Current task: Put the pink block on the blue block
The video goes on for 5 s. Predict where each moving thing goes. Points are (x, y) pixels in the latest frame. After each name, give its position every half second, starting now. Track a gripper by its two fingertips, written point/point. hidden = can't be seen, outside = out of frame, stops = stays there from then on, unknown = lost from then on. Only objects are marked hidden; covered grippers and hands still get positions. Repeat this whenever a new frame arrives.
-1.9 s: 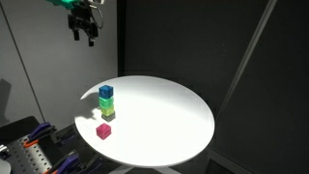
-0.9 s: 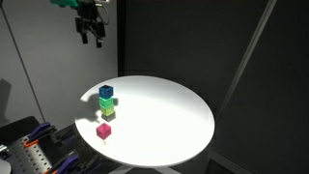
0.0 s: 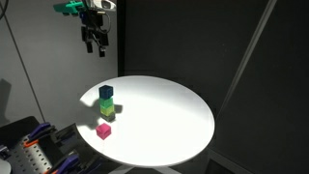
gripper: (102, 57)/(91, 53) (102, 68)/(91, 63) (104, 79)/(92, 73) (103, 88)/(90, 82) (102, 91)/(89, 84) (102, 92)/(89, 85) (105, 94)/(92, 87) (106, 100)/(93, 93) (106, 106)/(94, 99) (106, 113)/(94, 105) (107, 118)/(95, 111)

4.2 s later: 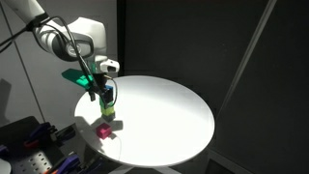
gripper: (106, 108)/(94, 101) (107, 115)/(94, 108) (107, 120)/(94, 113) (108, 127)/(96, 119) (107, 131)/(95, 122) (106, 130)/(94, 122) (105, 127)/(93, 120) (106, 127)/(95, 119) (106, 130)/(96, 122) (108, 131)/(97, 123) (109, 132)/(99, 124)

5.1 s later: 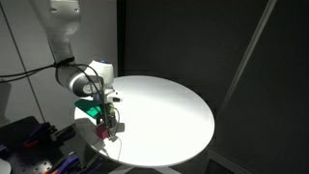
pink block: (103, 131) (103, 131) (103, 131) (103, 131) (104, 132) (105, 132) (106, 128) (105, 122) (106, 115) (106, 107) (106, 100)
gripper: (109, 132)/(99, 124) (109, 132)/(98, 125) (109, 133)/(98, 125) (110, 133)/(100, 125) (109, 134)/(102, 129) (108, 133)/(102, 128) (110, 128)/(104, 124) (110, 123)/(103, 119) (110, 116)/(102, 113) (112, 106)/(104, 103) (111, 101)/(103, 97)

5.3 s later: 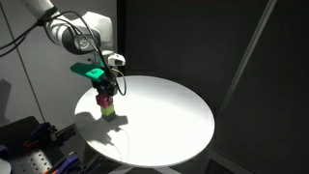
pink block: (104, 100) (102, 100) (101, 101) (101, 101) (102, 99) (103, 94) (102, 89) (103, 84) (103, 82) stops
gripper: (109, 101)/(101, 97) (107, 102)/(99, 98) (107, 102)/(99, 99) (107, 102)/(99, 99) (107, 101)/(99, 98) (108, 96)/(100, 92) (108, 90)/(100, 87) (109, 85)/(100, 82) (109, 81)/(100, 79) stops

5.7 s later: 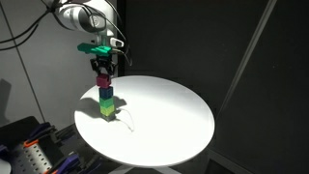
gripper: (109, 81)/(100, 79) (109, 83)/(101, 81) (110, 83)/(100, 81) (113, 81)/(99, 77) (114, 76)/(100, 73) (113, 74)/(100, 70) (110, 72)/(98, 68) (108, 70)/(96, 66) (106, 68)/(94, 63) (103, 66)/(91, 61) (103, 66)/(90, 61)

